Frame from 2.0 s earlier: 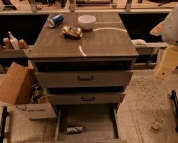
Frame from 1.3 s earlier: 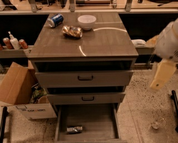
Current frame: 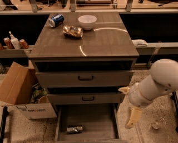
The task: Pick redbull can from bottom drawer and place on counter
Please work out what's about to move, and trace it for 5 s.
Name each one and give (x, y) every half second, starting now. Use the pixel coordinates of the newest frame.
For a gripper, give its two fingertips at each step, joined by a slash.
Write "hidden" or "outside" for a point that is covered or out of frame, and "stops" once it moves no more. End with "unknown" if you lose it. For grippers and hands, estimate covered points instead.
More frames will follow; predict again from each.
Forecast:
robot gripper: (119, 90)/(127, 128) (108, 98)/(118, 132) (98, 107)/(107, 137) (98, 109)/(107, 139) (95, 110)/(102, 137) (91, 110)/(96, 136) (87, 113)/(91, 138) (85, 112)/(87, 136) (83, 112)/(85, 136) (81, 112)/(83, 136) (79, 112)/(81, 136)

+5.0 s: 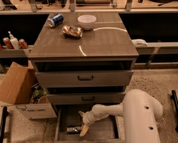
silver Red Bull can: (75, 130) (75, 130) (75, 130) (75, 130) (75, 130) (75, 129) (75, 127) (76, 126) (78, 125) (81, 124) (83, 122)
robot gripper: (79, 112)/(81, 136) (77, 113)/(79, 136) (75, 113)/(77, 136) (74, 114)/(76, 136) (73, 115)/(75, 136) (72, 118)/(73, 134) (71, 122)/(72, 131) (73, 122)/(73, 131) (75, 120)/(76, 130) (77, 119)/(79, 129) (78, 118)/(80, 128)

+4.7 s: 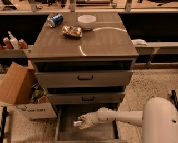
silver Red Bull can: (82, 123) (83, 122) (83, 121) (84, 120) (85, 118) (87, 112) (88, 106) (92, 101) (95, 97) (96, 93) (98, 91)
robot gripper: (78, 118)/(80, 128) (78, 117)/(80, 127) (79, 116)/(81, 127) (79, 115)/(81, 125) (80, 113)/(82, 124) (81, 107)/(84, 118) (83, 101)/(86, 112) (86, 96)/(89, 108) (88, 92)/(92, 104) (90, 88)/(93, 100) (91, 85)/(95, 97)

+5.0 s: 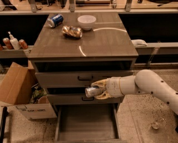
silver Red Bull can: (98, 91) (104, 79) (108, 69) (111, 60) (111, 49) (108, 43) (106, 41) (105, 40) (103, 40) (102, 40) (100, 42)
robot gripper: (91, 85)/(95, 97) (97, 72)/(100, 86) (101, 62)/(104, 76) (104, 52)/(106, 67) (105, 41)/(107, 56) (103, 35)/(104, 49) (102, 33)/(102, 46) (101, 32)/(100, 44) (100, 31)/(99, 43) (100, 31)/(98, 43) (100, 30)/(97, 46)

